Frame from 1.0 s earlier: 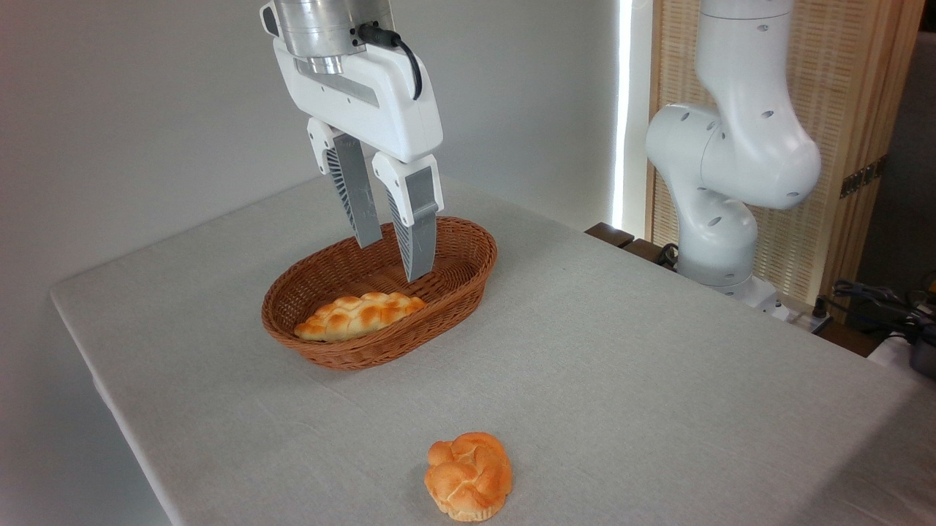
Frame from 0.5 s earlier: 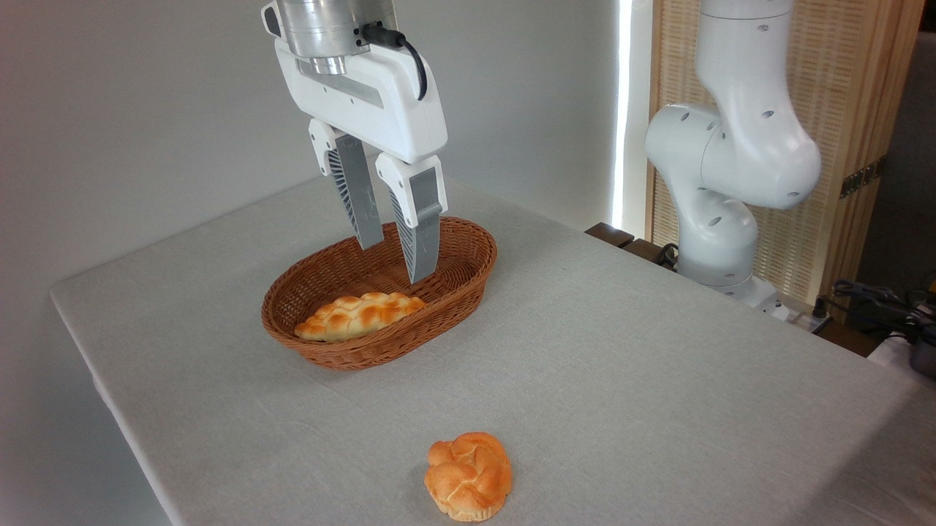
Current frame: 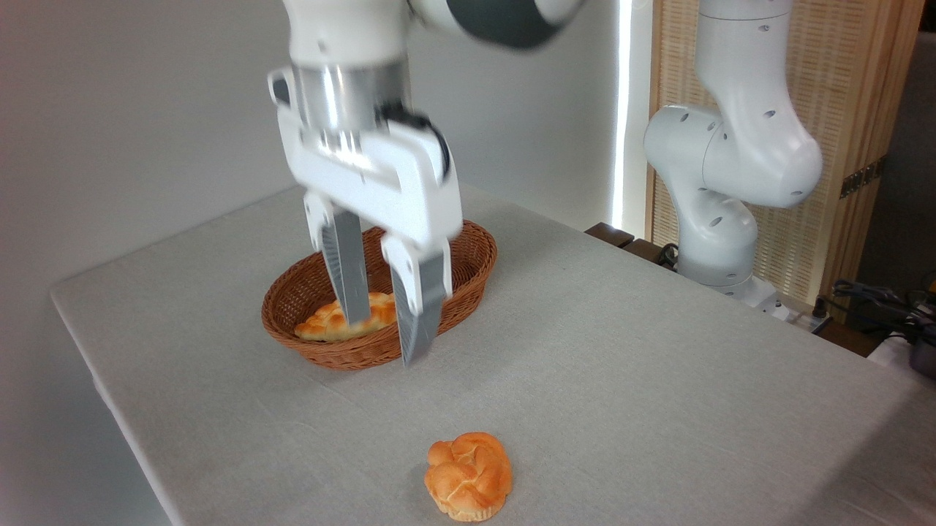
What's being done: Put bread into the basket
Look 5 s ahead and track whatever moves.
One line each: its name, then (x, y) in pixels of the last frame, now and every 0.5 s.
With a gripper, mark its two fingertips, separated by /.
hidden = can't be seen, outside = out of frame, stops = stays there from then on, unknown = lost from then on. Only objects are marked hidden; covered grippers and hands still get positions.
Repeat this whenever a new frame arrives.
round knotted bread roll: (468, 476) (468, 476) (468, 476) (468, 476) (444, 443) (395, 338) (396, 198) (413, 228) (413, 251) (414, 269) (414, 269)
robot gripper: (357, 324)/(411, 364) (410, 403)/(463, 447) (445, 453)/(493, 495) (452, 460)/(488, 491) (431, 428)/(461, 454) (386, 326)/(408, 345) (390, 192)/(404, 202) (406, 224)/(416, 233) (381, 232)/(403, 249) (359, 240)/(393, 265) (345, 248)/(396, 281)

